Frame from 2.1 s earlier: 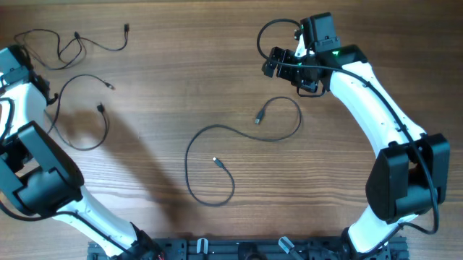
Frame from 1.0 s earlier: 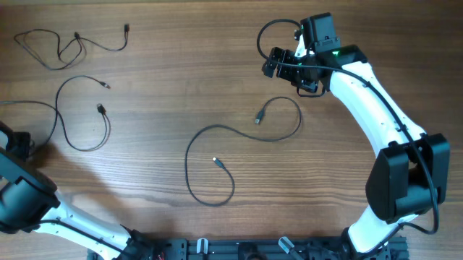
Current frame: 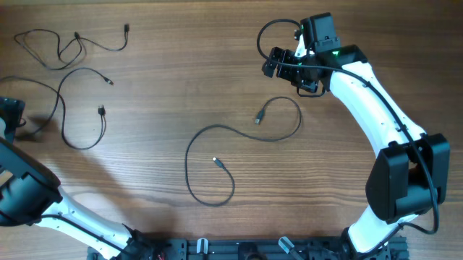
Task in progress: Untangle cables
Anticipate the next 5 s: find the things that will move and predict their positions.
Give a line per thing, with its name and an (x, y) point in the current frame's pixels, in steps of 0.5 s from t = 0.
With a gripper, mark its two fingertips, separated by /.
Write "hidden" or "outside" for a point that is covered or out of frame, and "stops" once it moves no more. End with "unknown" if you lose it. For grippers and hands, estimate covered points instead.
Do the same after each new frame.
thick black USB cable: (238, 149) (238, 149) (238, 149) (238, 149) (238, 149) (242, 151) (241, 138) (216, 84) (177, 104) (130, 139) (140, 170)
robot's left gripper: (4, 141)/(12, 113) (100, 91)/(118, 61) (176, 111)/(209, 100) (197, 120)/(229, 120) (208, 114)/(236, 126) (212, 125)/(226, 132) (222, 117)/(222, 117) (197, 59)/(197, 59) (136, 59)/(136, 59) (39, 71)/(39, 71) (52, 153)/(62, 127)
robot's right gripper: (264, 68)/(293, 79) (264, 68)/(293, 79) (264, 75)/(289, 95) (311, 121)/(348, 134) (311, 124)/(348, 136) (311, 124)/(348, 136) (311, 123)/(348, 136) (311, 123)/(348, 135) (311, 123)/(348, 135) (311, 122)/(348, 134) (308, 116)/(345, 128)

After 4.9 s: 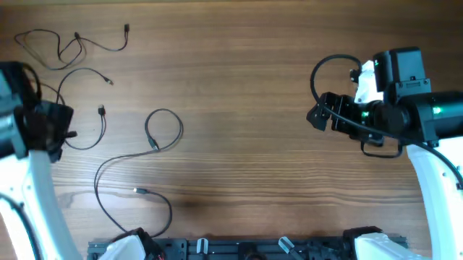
thick black USB cable: (140, 170) (140, 170) (140, 170) (140, 170) (140, 169) (142, 168) (143, 158) (145, 148) (147, 159) (148, 168) (149, 167)
robot's left gripper: (53, 139)/(59, 115) (75, 176)/(105, 153) (90, 164)/(117, 156) (87, 175)/(107, 170) (100, 163)/(112, 158) (97, 162)/(113, 156) (106, 155)/(106, 155) (100, 72)/(100, 72) (76, 143)/(88, 123) (93, 154)/(116, 145) (103, 151)/(115, 149)
robot's right gripper: (309, 117)/(346, 129) (305, 110)/(341, 122) (303, 110)/(339, 123) (303, 109)/(339, 121) (303, 109)/(339, 121) (303, 109)/(339, 122) (303, 110)/(339, 122) (299, 109)/(333, 122) (296, 107)/(329, 120) (295, 102)/(328, 115) (295, 97)/(327, 109)

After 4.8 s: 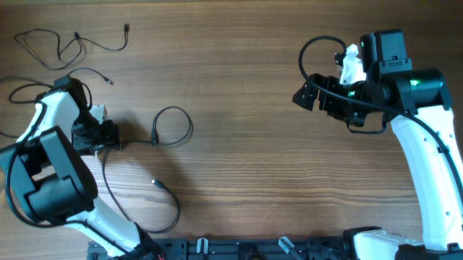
thick black USB cable: (148, 168) (153, 164) (174, 142) (176, 147) (170, 160) (170, 160) (172, 158) (184, 137) (218, 103) (237, 93) (228, 97)
robot's left gripper: (96, 153)/(119, 149) (117, 143)/(117, 143) (156, 66)/(156, 66) (135, 81)/(135, 81) (99, 108)/(128, 82) (111, 109)/(137, 80) (113, 109)/(138, 80) (113, 109)/(138, 80) (152, 93)/(174, 84) (190, 90)/(206, 105) (201, 95)/(205, 99)
robot's right gripper: (295, 99)/(328, 111) (295, 97)/(327, 109) (288, 95)/(320, 110) (204, 125)/(232, 115) (168, 122)/(196, 131) (156, 128)/(176, 143) (156, 123)/(166, 132) (168, 87)/(168, 87) (222, 42)/(222, 42) (234, 31)/(234, 31) (232, 44)/(232, 44)

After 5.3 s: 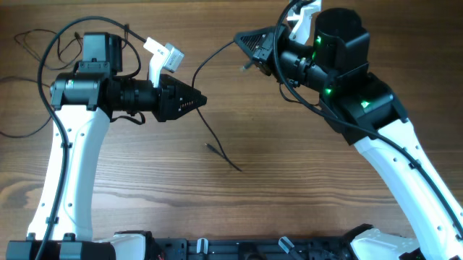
thick black USB cable: (228, 93) (236, 96) (214, 102) (157, 105) (112, 118) (88, 141) (64, 165) (58, 174) (57, 175) (56, 176) (55, 178)
robot's left gripper: (201, 95)/(205, 100) (203, 98)/(203, 98) (186, 90)/(186, 90) (138, 78)/(138, 77) (36, 87)/(36, 87) (38, 113)/(38, 113) outside outside (3, 192)/(9, 165) (8, 250)/outside (8, 253)/outside
robot's right gripper: (237, 38)/(238, 38) (241, 35)/(241, 36) (259, 50)/(271, 64) (263, 59)/(284, 82) (267, 59)/(290, 82) (266, 58)/(289, 81) (266, 59)/(289, 82) (268, 59)/(291, 82) (269, 62)/(293, 86) (268, 65)/(294, 87) (267, 66)/(292, 87)

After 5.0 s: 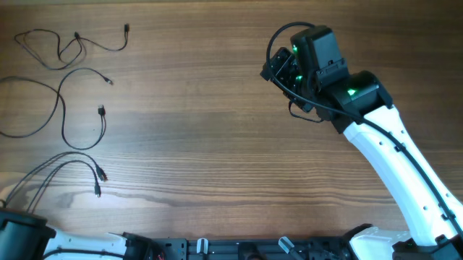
thick black USB cable: (55, 178) (57, 177) (67, 169) (65, 166) (65, 166) (65, 166) (64, 169) (61, 172) (60, 175) (59, 177) (63, 177)
robot's left gripper: (11, 254)/outside (2, 241)/(2, 240) (1, 185)/(1, 184) outside (29, 130)/(39, 119) (105, 137)/(105, 137) (102, 145)/(102, 145) (98, 170)/(98, 170) (70, 160)/(70, 159) (88, 185)/(88, 185) (102, 186)/(102, 186)
robot's right gripper: (267, 66)/(292, 87) (265, 66)/(291, 88) (265, 67)/(290, 88) (262, 68)/(288, 90) (261, 69)/(286, 90) stops

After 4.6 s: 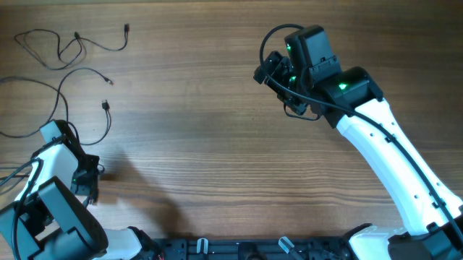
thick black USB cable: (59, 178) (64, 177) (69, 177) (69, 177) (68, 176) (64, 175) stops
robot's left gripper: (89, 185)/(89, 185) (104, 185)/(104, 185) (62, 153)/(62, 152) (31, 184)/(31, 184) (24, 178)/(24, 178) (35, 159)/(36, 156) (118, 150)/(133, 117) (142, 149)/(175, 139) (136, 152)/(170, 143) stops
robot's right gripper: (258, 72)/(284, 93) (257, 71)/(283, 93) (257, 70)/(283, 92) (257, 71)/(284, 92) (257, 72)/(284, 92) (256, 73)/(286, 94) (259, 82)/(294, 97) (320, 124)/(363, 132) (340, 154)/(385, 162) (359, 153)/(406, 165) (367, 143)/(418, 145)

